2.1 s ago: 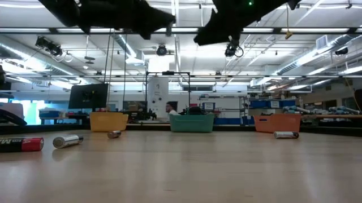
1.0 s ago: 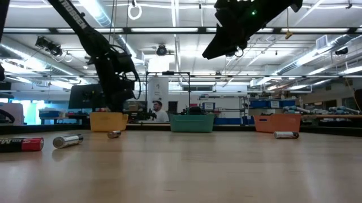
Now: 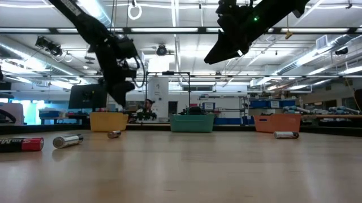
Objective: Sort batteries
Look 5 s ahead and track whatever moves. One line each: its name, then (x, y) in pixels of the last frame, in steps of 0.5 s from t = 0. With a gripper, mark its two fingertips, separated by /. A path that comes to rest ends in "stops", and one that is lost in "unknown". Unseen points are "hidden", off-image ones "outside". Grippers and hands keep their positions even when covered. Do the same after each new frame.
copper and black battery: (114, 134) (114, 134) (114, 134) (114, 134) (114, 134) (114, 134) (123, 134) (172, 136) (228, 136) (262, 135) (257, 135)
robot's left gripper: (120, 104)/(123, 107) (120, 98)/(120, 98) (112, 100)/(112, 99) (109, 105)/(109, 102) (102, 124)/(105, 121) (110, 135)/(121, 134) (116, 133)/(120, 134) (154, 109)/(154, 109) (157, 104)/(157, 104) (149, 108)/(149, 108) (150, 107)/(150, 107)
robot's right gripper: (206, 62)/(209, 63) (208, 65)/(212, 66) (209, 59)/(212, 62) (237, 79)/(239, 81) (242, 74)/(243, 77) (241, 74)/(243, 77) (241, 74)/(242, 77) (241, 72)/(241, 75) (221, 113)/(229, 116) (232, 137)/(241, 137) (261, 116)/(257, 113)

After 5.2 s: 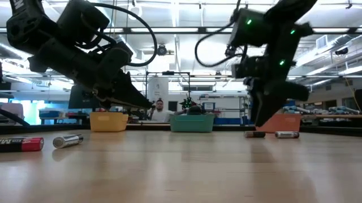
copper and black battery: (255, 134) (249, 123) (244, 111) (240, 102) hidden hidden hidden hidden hidden hidden hidden
silver and black battery: (287, 135) (286, 135) (284, 134) (283, 134) (283, 134) (283, 134) (283, 134) (283, 134) (283, 134) (283, 134) (271, 127)
robot's right gripper: (259, 125)/(254, 121) (256, 139)/(252, 136) (247, 134)/(246, 133) (249, 105)/(250, 104) (266, 123)/(268, 122) (271, 113)/(275, 112) (274, 96)/(273, 97) (291, 112)/(288, 113) (291, 123)/(287, 122) (295, 133)/(290, 132) (290, 138)/(286, 136)

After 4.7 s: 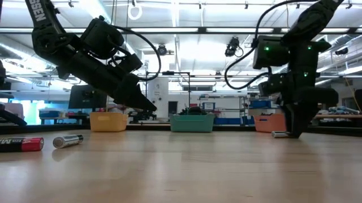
silver and black battery: (283, 134) (263, 122) (242, 111) (197, 58) (193, 33) (193, 32) (193, 31) (193, 30) (193, 29) (192, 27) (192, 26)
robot's left gripper: (155, 109)/(156, 109) (156, 109)/(156, 109) (162, 97)/(162, 97) (155, 52)/(155, 52) (181, 34)/(179, 26) (190, 28)/(189, 19) (192, 23)/(191, 14) (194, 24)/(193, 17) (201, 23)/(200, 15) (194, 23)/(193, 18) (196, 17)/(194, 12)
robot's right gripper: (296, 139)/(291, 138) (285, 139)/(282, 138) (275, 129)/(273, 129) (197, 61)/(197, 63) (191, 34)/(191, 36) (191, 33)/(191, 35) (191, 32)/(191, 34) (191, 31)/(191, 33) (191, 31)/(191, 33) (191, 28)/(191, 30) (191, 27)/(191, 29)

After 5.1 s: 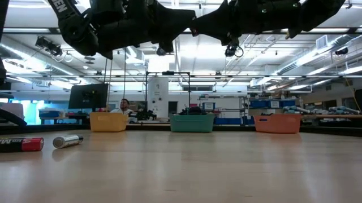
silver and black battery: (192, 25) (192, 25) (182, 28) (135, 74) (112, 112) hidden hidden hidden hidden hidden hidden
robot's left gripper: (196, 17)/(194, 12) (195, 15)/(195, 13) (189, 15)/(189, 13) (139, 75)/(139, 75) (115, 109)/(116, 109) (113, 119)/(114, 120) (115, 108)/(116, 110) (111, 82)/(111, 82) (41, 80)/(41, 80) outside (19, 128)/outside
robot's right gripper: (191, 27)/(191, 29) (191, 27)/(191, 29) (194, 33)/(196, 37) (213, 53)/(215, 56) (214, 62)/(216, 64) (215, 64)/(217, 66) (215, 64)/(217, 66) (217, 67)/(219, 69) (227, 72)/(227, 72) (231, 67)/(231, 68) (231, 67)/(231, 67)

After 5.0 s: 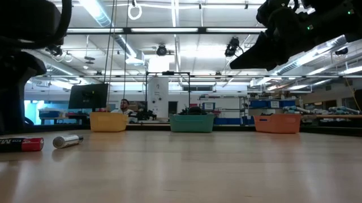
red and black battery: (18, 145) (18, 145) (31, 108) (139, 94) (185, 99) (186, 114) (183, 116) (182, 117) hidden hidden hidden
robot's left gripper: (19, 128)/outside (16, 144)/(2, 149) (27, 118)/(22, 118) (167, 88)/(168, 88) (180, 95)/(181, 95) (186, 116)/(186, 116) (181, 117)/(181, 117) (179, 118)/(180, 119) (178, 120)/(179, 121) (177, 123)/(177, 123) (175, 117)/(175, 118)
robot's right gripper: (231, 67)/(231, 67) (231, 67)/(231, 67) (231, 67)/(231, 67) (230, 65)/(230, 65) (227, 68)/(227, 68) (223, 73)/(223, 73) (222, 75)/(222, 75) (222, 75)/(222, 75) (222, 76)/(222, 76) (222, 76)/(222, 76) (225, 78)/(225, 78)

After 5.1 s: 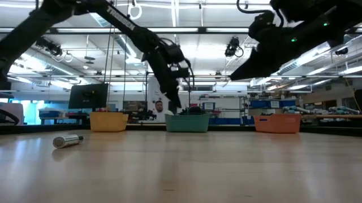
copper and black battery: hidden hidden hidden hidden hidden (289, 103) (266, 104) hidden hidden hidden hidden
robot's left gripper: (178, 109)/(178, 109) (181, 77)/(181, 77) (165, 62)/(165, 62) (165, 64)/(165, 63) (164, 64)/(165, 64) (159, 63)/(159, 63) (156, 65)/(156, 64) (156, 65)/(156, 65) (151, 73)/(151, 73) (87, 88)/(86, 88) (86, 118)/(68, 120)
robot's right gripper: (229, 78)/(229, 79) (288, 101)/(287, 102) outside outside outside (278, 102)/(276, 101) (264, 107)/(266, 106) (270, 128)/(272, 127) (266, 101)/(270, 99) (252, 68)/(252, 68) (251, 64)/(251, 65)

